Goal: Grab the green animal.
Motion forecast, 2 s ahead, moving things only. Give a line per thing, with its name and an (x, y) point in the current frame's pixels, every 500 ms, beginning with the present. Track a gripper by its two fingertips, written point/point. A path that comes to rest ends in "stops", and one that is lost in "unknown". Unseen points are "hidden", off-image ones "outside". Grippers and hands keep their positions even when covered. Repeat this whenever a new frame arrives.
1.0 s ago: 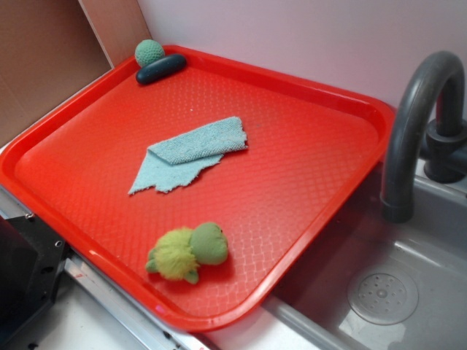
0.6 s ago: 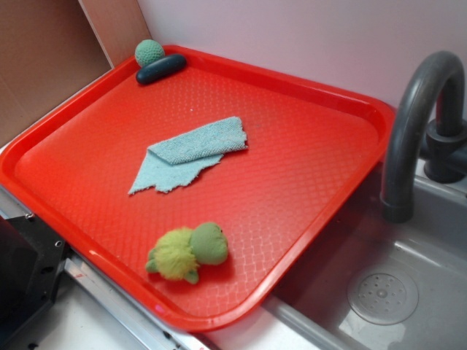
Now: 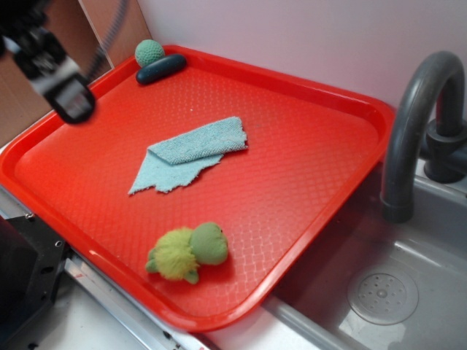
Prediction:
green plush turtle: (188, 252) (188, 252) (187, 253) (186, 254) (180, 246)
black robot gripper: (79, 118)/(62, 51) (161, 207)/(143, 140) (191, 265)/(179, 203) (193, 298)/(183, 242) (188, 291)/(181, 246)

